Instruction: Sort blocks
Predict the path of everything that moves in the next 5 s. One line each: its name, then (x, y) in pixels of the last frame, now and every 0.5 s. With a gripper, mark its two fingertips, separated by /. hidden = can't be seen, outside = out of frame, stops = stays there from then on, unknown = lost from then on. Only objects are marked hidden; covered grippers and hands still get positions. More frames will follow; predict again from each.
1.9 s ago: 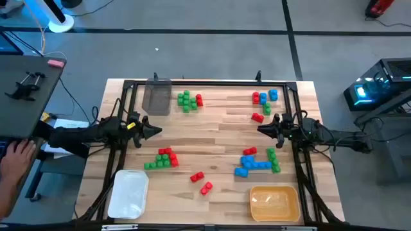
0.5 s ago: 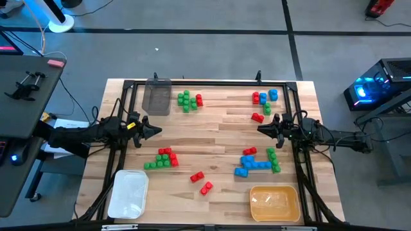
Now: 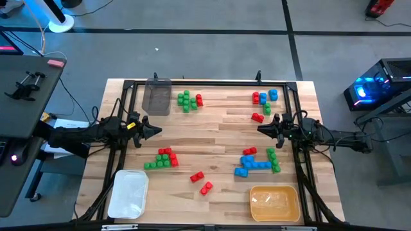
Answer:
robot's left gripper: (162, 130)/(162, 130) (162, 129)/(162, 129) (147, 95)/(147, 95) (196, 106)/(196, 106) (214, 110)/(214, 111) (178, 136)/(178, 142) (150, 147)/(152, 155) (153, 160)/(155, 169) (151, 160)/(152, 168) (152, 161)/(152, 168) (150, 173)/(149, 176)
robot's right gripper: (258, 128)/(258, 128) (258, 128)/(258, 128) (258, 128)/(258, 128) (258, 128)/(258, 128) (261, 117)/(261, 117) (260, 110)/(260, 110) (237, 121)/(238, 116) (236, 125)/(238, 119) stops

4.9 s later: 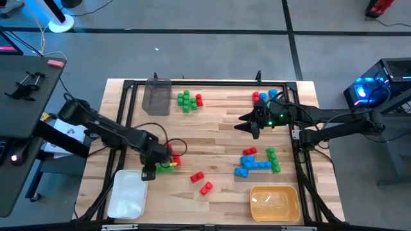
long green block: (161, 169) (162, 124) (163, 89) (158, 98) (153, 101) (153, 101) (152, 101) (150, 100) (147, 99) (145, 101) (142, 103)
long green block: (186, 101) (186, 101) (186, 101) (186, 101) (186, 101) (186, 101) hidden hidden hidden hidden (153, 89)
grey translucent container: (157, 97) (157, 97) (157, 97) (157, 97) (157, 97) (157, 97) (155, 95) (153, 93) (151, 93) (149, 95) (147, 98)
robot's left gripper: (151, 170)/(151, 174) (170, 128)/(171, 131) (158, 95)/(161, 97) (157, 99)/(163, 102) (185, 90)/(191, 93) (185, 101)/(192, 103) (180, 109)/(187, 109) (183, 109)/(190, 109) (187, 110)/(191, 110) (187, 114)/(191, 115) (153, 95)/(158, 96)

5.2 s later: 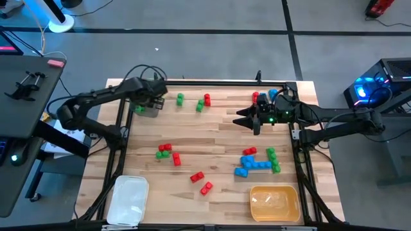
long green block: (274, 160) (274, 160) (274, 160) (274, 160) (274, 160) (274, 160) (274, 160) (273, 159) (272, 156) (251, 124) (231, 107)
robot's left gripper: (143, 102)/(148, 103) (142, 101)/(149, 104) (170, 100)/(177, 102) (200, 105)/(205, 111) (193, 113)/(197, 118) (198, 104)/(199, 109) (196, 101)/(196, 106) (196, 99)/(197, 104) (190, 89)/(189, 96) (198, 94)/(199, 101) (214, 106)/(214, 118)
robot's right gripper: (234, 119)/(236, 114) (234, 118)/(236, 112) (234, 118)/(236, 112) (238, 121)/(238, 116) (265, 153)/(272, 151) (270, 153)/(279, 153) (269, 156)/(278, 156) (270, 155)/(275, 155) (270, 146)/(271, 146) (252, 108)/(253, 108) (229, 98)/(229, 98)

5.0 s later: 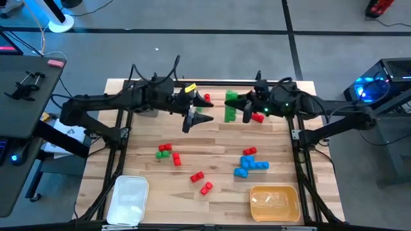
long green block: (231, 107) (227, 109) (227, 111) (227, 108) (227, 107) (224, 106) (221, 105) (206, 100) (157, 92) (151, 97) (153, 102)
robot's left gripper: (214, 106)/(214, 118) (220, 101)/(221, 112) (224, 105)/(224, 116) (219, 103)/(219, 113) (227, 102)/(228, 113) (226, 99)/(229, 111) (226, 104)/(228, 112) (214, 99)/(216, 103) (154, 105)/(158, 107) (149, 100)/(153, 101) (150, 100)/(157, 102)
robot's right gripper: (229, 98)/(229, 98) (226, 100)/(226, 99) (225, 101)/(226, 101) (226, 99)/(226, 99) (226, 97)/(226, 97) (219, 96)/(219, 96) (220, 98)/(220, 98) (235, 90)/(235, 82) (241, 89)/(241, 81) (236, 90)/(237, 83) (236, 91)/(237, 84)

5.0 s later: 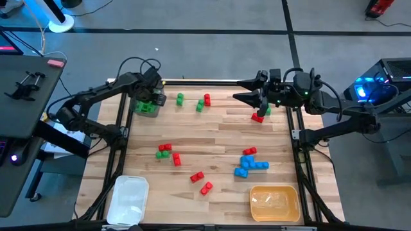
small green block: (162, 155) (162, 155) (162, 155) (163, 155) (164, 155) hidden (173, 158) hidden hidden hidden (157, 94)
robot's left gripper: (150, 100)/(157, 102) (167, 120)/(171, 125) (163, 151)/(164, 158) (162, 152)/(163, 159) (162, 152)/(162, 159) (163, 155)/(164, 161) (176, 154)/(176, 159) (153, 91)/(157, 94) (150, 89)/(155, 92) (146, 85)/(153, 88) (166, 82)/(174, 85)
robot's right gripper: (236, 91)/(237, 84) (235, 94)/(236, 87) (234, 97)/(236, 90) (234, 98)/(236, 91) (234, 99)/(236, 92) (234, 99)/(236, 92) (234, 99)/(236, 93) (234, 99)/(236, 93) stops

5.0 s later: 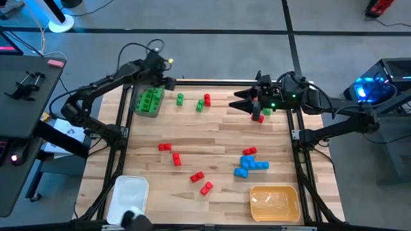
small green block: (180, 99) (180, 99) (181, 99) (182, 99) (187, 101) hidden hidden (148, 102) stops
robot's left gripper: (166, 82)/(174, 85) (177, 93)/(185, 96) (178, 98)/(186, 99) (179, 100)/(188, 102) (187, 103)/(190, 104) (180, 72)/(185, 74) (150, 91)/(154, 93) (144, 93)/(151, 95) (178, 91)/(185, 93) (196, 101)/(204, 104) (196, 109)/(203, 112)

